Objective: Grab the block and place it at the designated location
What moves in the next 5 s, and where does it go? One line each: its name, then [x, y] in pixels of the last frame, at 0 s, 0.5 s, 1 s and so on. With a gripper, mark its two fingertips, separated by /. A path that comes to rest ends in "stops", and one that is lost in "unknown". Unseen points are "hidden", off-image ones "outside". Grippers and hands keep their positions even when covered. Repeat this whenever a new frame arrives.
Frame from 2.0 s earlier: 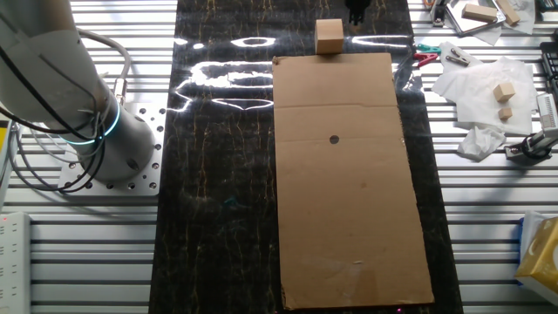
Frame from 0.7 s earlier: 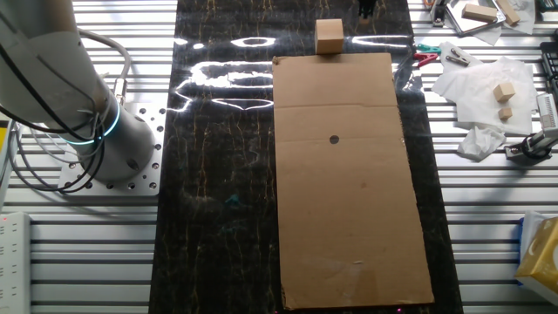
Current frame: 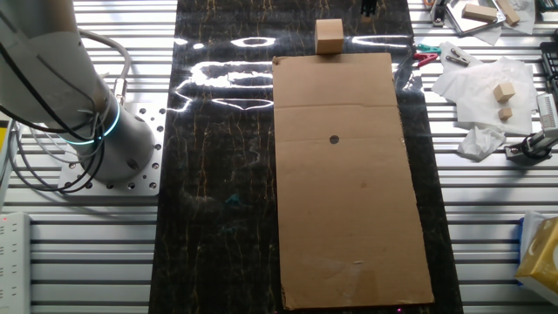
small wooden block: [366, 18] [369, 16] [371, 14] [374, 13] [377, 11] [378, 10] [380, 10] stops
gripper: outside/[365, 23] [369, 0]/[367, 20] outside/[369, 19] outside/[372, 18] outside/[375, 16] outside/[376, 16] stops

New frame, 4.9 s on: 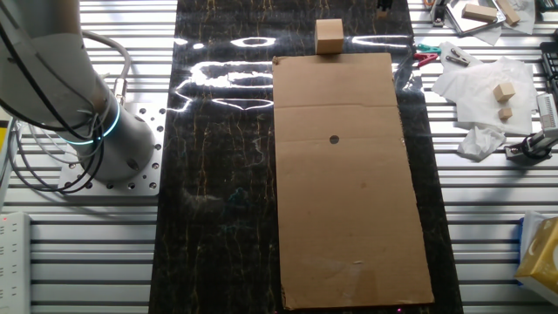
small wooden block: [383, 12] [382, 13] [381, 13] [379, 10] [380, 10] [381, 10] [380, 12] [377, 16] [375, 19] stops
gripper: outside/[379, 18] outside/[379, 18] outside/[378, 18] [381, 3]/[379, 16] [381, 3]/[379, 16] [381, 3]/[379, 16] [380, 4]/[378, 17] [377, 6]/[375, 21] [375, 6]/[371, 25] stops

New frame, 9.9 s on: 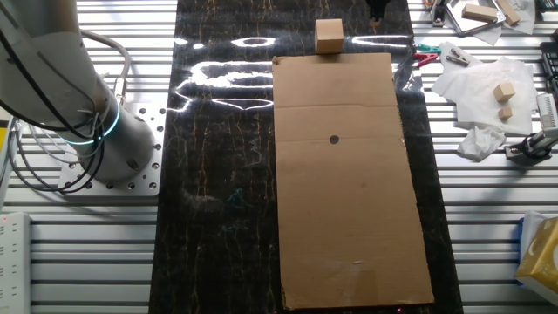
small wooden block: [375, 23] [375, 23] [375, 22] [373, 20] [370, 19] [363, 19] [360, 17] [356, 14] [352, 13] [348, 13] [346, 13]
gripper: [372, 7]/[373, 27] [372, 7]/[373, 27] [372, 7]/[373, 27] [372, 3]/[371, 23] [369, 5]/[367, 25] [366, 4]/[364, 23] [360, 1]/[358, 21] outside/[354, 18] outside/[350, 18] outside/[347, 17] outside/[346, 16]

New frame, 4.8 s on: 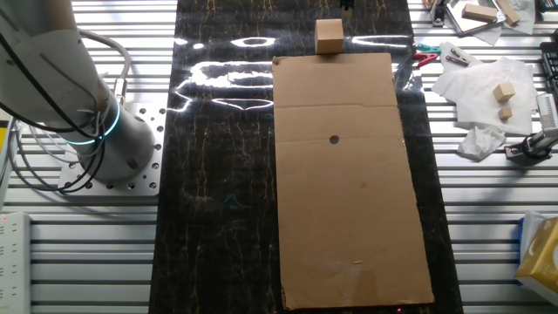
small wooden block: [346, 13] [346, 13] [346, 14] [346, 14] [346, 14] [346, 14] [340, 11] [335, 8] stops

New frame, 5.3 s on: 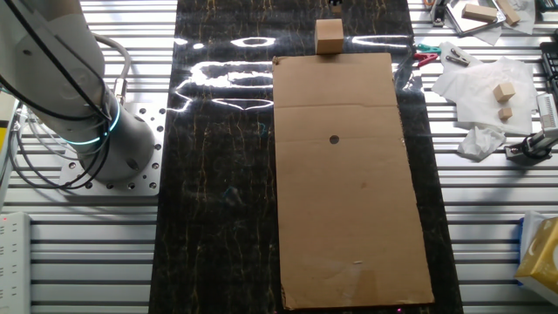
small wooden block: [336, 8] [336, 8] [336, 8] [337, 9] [338, 13] [341, 18] [342, 24] [342, 28] [343, 32] stops
gripper: outside/[336, 14] outside/[336, 14] outside/[336, 14] outside/[337, 16] outside/[340, 20] [342, 0]/[341, 25] [343, 5]/[342, 30] [343, 9]/[343, 34] [343, 11]/[343, 37] stops

